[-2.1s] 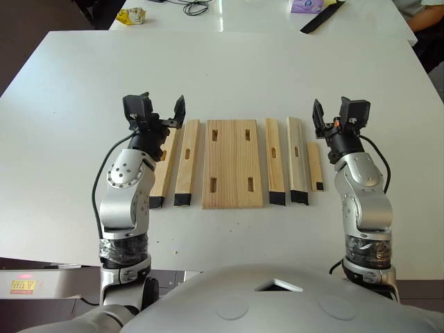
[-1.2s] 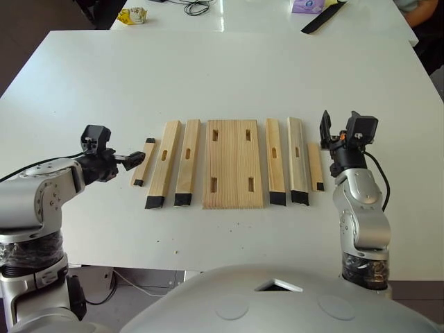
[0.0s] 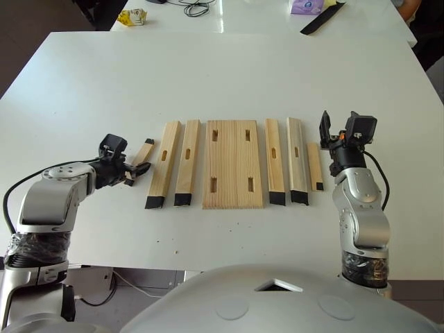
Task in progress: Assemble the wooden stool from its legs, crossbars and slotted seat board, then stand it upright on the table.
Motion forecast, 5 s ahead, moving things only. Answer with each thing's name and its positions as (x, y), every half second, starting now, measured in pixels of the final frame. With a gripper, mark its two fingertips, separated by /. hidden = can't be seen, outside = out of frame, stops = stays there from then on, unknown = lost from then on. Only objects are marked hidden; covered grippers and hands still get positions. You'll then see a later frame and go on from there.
short wooden crossbar: (139, 162) (137, 162) (145, 126) (153, 90) (161, 53) (245, 69) (269, 87) (277, 105) (280, 112) (280, 118) (284, 120)
left gripper: (128, 155)/(151, 164) (132, 164)/(143, 167) (138, 130)/(151, 134) (145, 96)/(158, 101) (151, 62)/(166, 68) (230, 78)/(240, 92) (253, 94)/(260, 110) (261, 109)/(265, 126) (264, 116)/(269, 133) (263, 121)/(269, 138) (258, 125)/(262, 144)
right gripper: (325, 110)/(352, 111) (326, 110)/(353, 111) (329, 97)/(354, 98) (332, 84)/(355, 85) (335, 71)/(355, 71) (297, 88)/(301, 69) (278, 106)/(276, 80) (263, 124)/(258, 95) (260, 125)/(257, 103) (260, 128)/(258, 112) (264, 130)/(264, 114)

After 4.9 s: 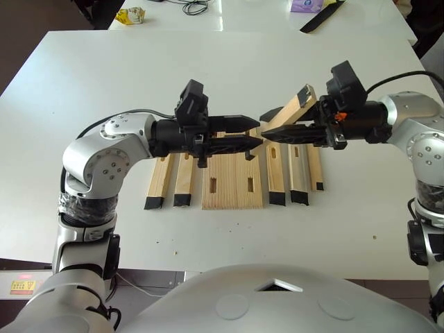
short wooden crossbar: (280, 123) (298, 105) (315, 139) (312, 141) (310, 147) (309, 149) (300, 145) (301, 147) stops
pale wooden stool leg: (297, 160) (297, 160) (297, 160) (297, 160) (296, 163) (296, 169) (294, 166) (294, 169) stops
left gripper: (260, 124)/(264, 142) (247, 127)/(255, 152) (237, 129)/(248, 153) (237, 128)/(248, 153) (238, 129)/(248, 153) (240, 132)/(250, 156) (243, 133)/(252, 158) (243, 132)/(252, 157) (243, 131)/(252, 155) (239, 126)/(250, 148) (237, 123)/(248, 146)
right gripper: (261, 134)/(259, 118) (279, 117)/(281, 101) (301, 146)/(304, 133) (298, 148)/(300, 135) (297, 155)/(299, 142) (296, 157)/(297, 144) (287, 155)/(288, 142) (288, 163)/(288, 150) (284, 164)/(288, 144) (292, 156)/(296, 133) (275, 109)/(285, 79)

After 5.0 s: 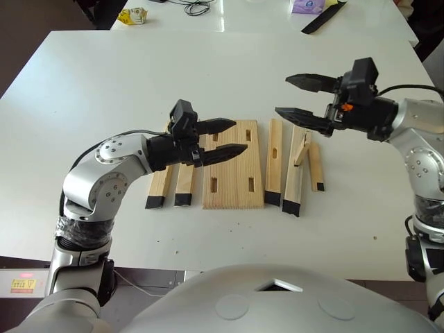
short wooden crossbar: (302, 149) (302, 149) (302, 149) (302, 149) (302, 149) (305, 144) (310, 144) stops
left gripper: (237, 123)/(248, 146) (236, 121)/(247, 144) (235, 121)/(246, 143) (234, 121)/(246, 142) (229, 120)/(242, 141) (228, 121)/(240, 142) (230, 123)/(242, 144) (228, 124)/(241, 144) (227, 126)/(242, 145) (222, 129)/(238, 146) (221, 127)/(237, 145)
right gripper: (275, 109)/(285, 79) (259, 104)/(270, 75) (263, 137)/(270, 113) (281, 121)/(281, 90) (279, 211)/(280, 184) (277, 224)/(278, 201) (295, 219)/(296, 195) (293, 211)/(293, 187) (299, 200)/(301, 176) (301, 193)/(312, 174) (297, 185)/(312, 171)

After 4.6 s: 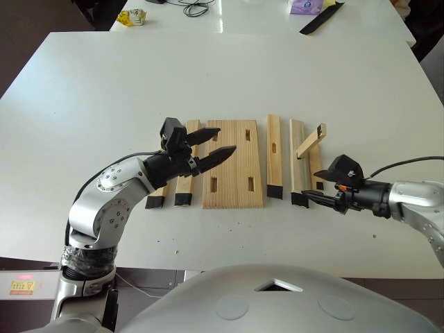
short wooden crossbar: (312, 142) (312, 142) (312, 142) (302, 142) (300, 141) (303, 126) (309, 106) (327, 67) (345, 28) (339, 41) (333, 54)
pale wooden stool leg: (298, 162) (298, 162) (298, 162) (296, 161) (294, 160) (295, 146) (294, 128) (280, 97) (267, 66) (255, 79) (243, 92)
left gripper: (221, 129)/(237, 146) (222, 127)/(238, 145) (223, 125)/(239, 143) (224, 124)/(239, 142) (224, 124)/(239, 142) (223, 121)/(239, 140) (225, 116)/(239, 134) (235, 97)/(246, 115) (246, 78)/(253, 96) (256, 79)/(263, 100) (266, 80)/(273, 104)
right gripper: (301, 191)/(314, 174) (297, 183)/(312, 170) (292, 174)/(310, 165) (288, 187)/(307, 179) (294, 182)/(312, 174) (295, 168)/(313, 161) (296, 154)/(313, 147) (297, 139)/(309, 125) (297, 125)/(305, 103) (295, 140)/(301, 116) (293, 155)/(297, 128)

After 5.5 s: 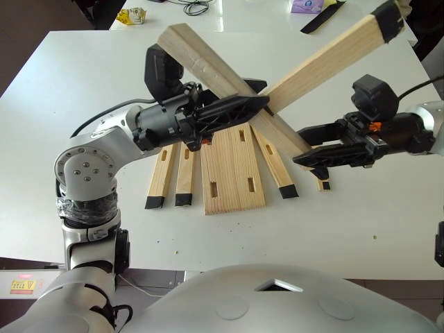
short wooden crossbar: (333, 59) (309, 56) (243, 99) (225, 140) (230, 157) (230, 170) (229, 176) (229, 182) (234, 171) (232, 151) (231, 151)
pale wooden stool leg: (243, 100) (231, 91) (182, 106) (172, 143) (176, 160) (176, 172) (177, 177) (178, 182) (184, 171) (187, 147) (185, 147)
slotted wooden seat board: (230, 166) (230, 166) (230, 166) (230, 166) (230, 166) (230, 166) (227, 169) (224, 171) (230, 162) (231, 151) (230, 149)
left gripper: (267, 83)/(270, 99) (253, 77)/(257, 89) (206, 98)/(213, 118) (194, 135)/(201, 156) (198, 150)/(204, 173) (198, 162)/(203, 185) (199, 167)/(203, 190) (200, 172)/(203, 196) (202, 162)/(207, 185) (187, 144)/(202, 169) (155, 130)/(171, 158)
right gripper: (292, 160)/(295, 133) (295, 165)/(294, 136) (306, 178)/(311, 153) (308, 182)/(316, 160) (309, 182)/(318, 160) (308, 181)/(317, 159) (306, 180)/(314, 158) (303, 179)/(312, 157) (302, 179)/(309, 157) (298, 180)/(306, 158) (298, 188)/(308, 166)

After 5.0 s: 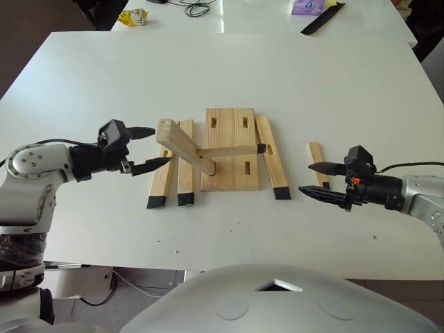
wooden stool leg: (164, 164) (164, 164) (164, 164) (164, 164) (164, 164) (164, 164) (166, 161) hidden hidden hidden (267, 3)
left gripper: (155, 130)/(171, 158) (153, 162)/(172, 176) (158, 170)/(180, 179) (155, 168)/(176, 177) (154, 172)/(174, 179) (153, 174)/(171, 179) (154, 171)/(170, 173) outside outside outside (234, 13)/(249, 40)
right gripper: (298, 188)/(308, 166) (305, 197)/(317, 176) (304, 199)/(317, 179) (302, 200)/(315, 179) (300, 199)/(313, 179) (298, 198)/(311, 178) (299, 194)/(311, 173) (312, 155)/(324, 134) (325, 117)/(337, 94) (323, 80)/(332, 55) (312, 44)/(314, 16)

